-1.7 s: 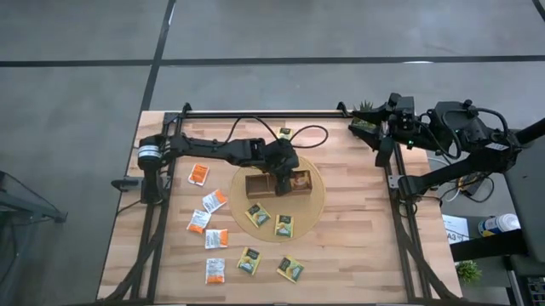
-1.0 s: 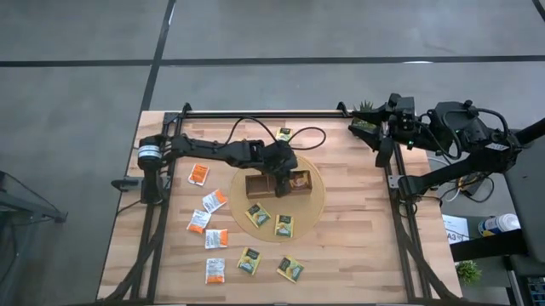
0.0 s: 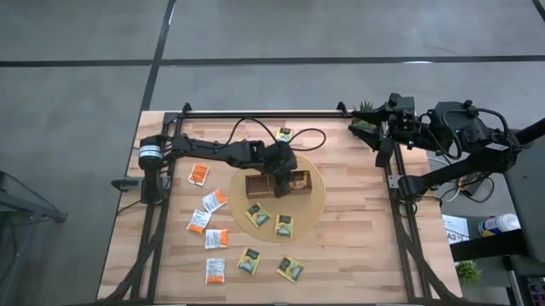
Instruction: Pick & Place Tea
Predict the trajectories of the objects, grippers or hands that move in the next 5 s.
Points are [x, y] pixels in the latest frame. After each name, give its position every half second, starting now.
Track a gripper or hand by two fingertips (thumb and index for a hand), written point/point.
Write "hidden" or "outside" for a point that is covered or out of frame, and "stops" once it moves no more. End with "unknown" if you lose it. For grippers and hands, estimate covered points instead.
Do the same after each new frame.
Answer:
robot's left gripper: [293, 176]/[294, 180] [296, 173]/[296, 177] [299, 181]/[299, 182] [302, 188]/[302, 188] [300, 186]/[300, 186] [303, 188]/[303, 188] [287, 175]/[287, 175] [261, 168]/[261, 168] [255, 168]/[256, 172] stops
robot's right gripper: [348, 127]/[352, 115] [348, 127]/[352, 114] [348, 128]/[352, 116] [348, 128]/[352, 116] [348, 128]/[352, 116] [348, 129]/[351, 116] [330, 150]/[333, 138] [304, 181]/[305, 168] [295, 206]/[295, 193] [291, 228]/[291, 214] [286, 228]/[287, 213]

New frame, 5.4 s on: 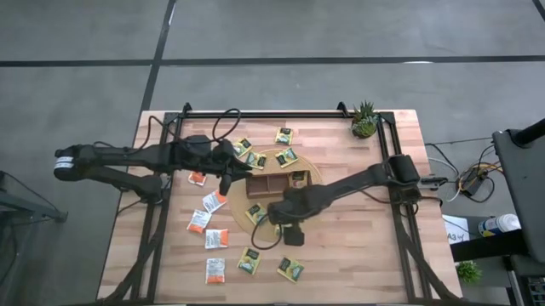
robot's right gripper: [285, 229]/[285, 215] [284, 227]/[284, 213] [284, 223]/[284, 218] [277, 212]/[277, 212] [273, 179]/[273, 179] [277, 173]/[277, 173] [276, 170]/[276, 170] [277, 170]/[277, 170] [277, 174]/[277, 170] stops

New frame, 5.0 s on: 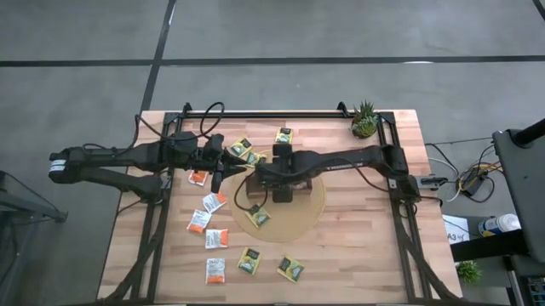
robot's right gripper: [275, 176]/[275, 167] [272, 195]/[271, 185] [263, 202]/[260, 192] [278, 220]/[274, 210] [288, 250]/[281, 241] [288, 257]/[279, 246] [295, 276]/[284, 266] [291, 275]/[281, 265] [288, 269]/[279, 259] [286, 265]/[283, 262] [279, 248]/[279, 248]

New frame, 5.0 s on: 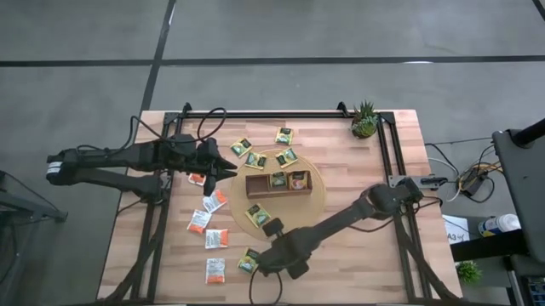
yellow-green tea packet: hidden [256, 252] [255, 218] hidden hidden hidden hidden hidden hidden hidden [278, 181]
robot's left gripper: [237, 168]/[237, 173] [236, 166]/[236, 172] [231, 162]/[231, 168] [230, 160]/[230, 166] stops
robot's right gripper: [279, 248]/[279, 248] [275, 215]/[275, 215] [274, 179]/[274, 179] [278, 177]/[278, 177] [275, 169]/[275, 169] [277, 170]/[277, 170] [277, 170]/[277, 170] [277, 174]/[277, 172] [277, 176]/[278, 170] [277, 174]/[279, 165] [280, 154]/[285, 143]

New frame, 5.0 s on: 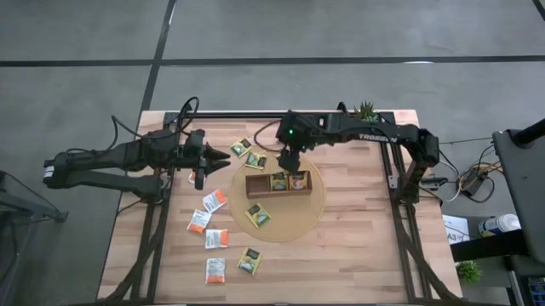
human hand: outside outside [318, 303]/[323, 297] [324, 300]/[329, 292] [327, 296]/[332, 286] [323, 290]/[327, 279] [322, 289]/[325, 278] [323, 290]/[326, 279] [322, 289]/[325, 278] [322, 288]/[325, 277] outside
robot's right gripper: [280, 154]/[285, 143] [287, 138]/[290, 126] [287, 139]/[288, 127] [287, 131]/[288, 120] [284, 131]/[286, 121] [280, 128]/[281, 119] [284, 131]/[285, 122] [287, 134]/[288, 125] [286, 133]/[287, 124] [287, 135]/[287, 130] [287, 129]/[287, 129]

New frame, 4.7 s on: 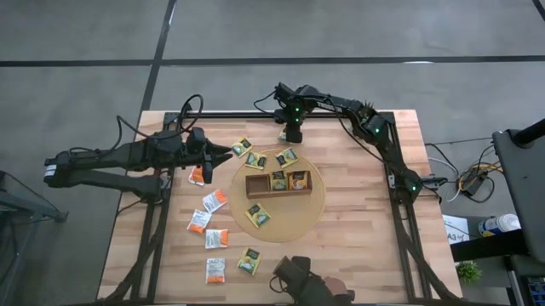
yellow-green tea packet: [286, 134] [280, 136] [273, 139] [268, 144] [267, 162] hidden hidden hidden hidden hidden hidden
robot's left gripper: [231, 149]/[233, 154] [231, 149]/[233, 154] [231, 149]/[232, 154] [226, 148]/[227, 152] [221, 147]/[222, 152] [218, 146]/[219, 152] stops
robot's right gripper: [288, 133]/[288, 133] [285, 124]/[285, 124] [278, 122]/[278, 122] [271, 137]/[271, 137] [271, 155]/[271, 155] [274, 162]/[274, 162] [280, 164]/[280, 164] [280, 167]/[280, 167] [281, 170]/[281, 170] [281, 172]/[281, 172] [281, 176]/[281, 175]

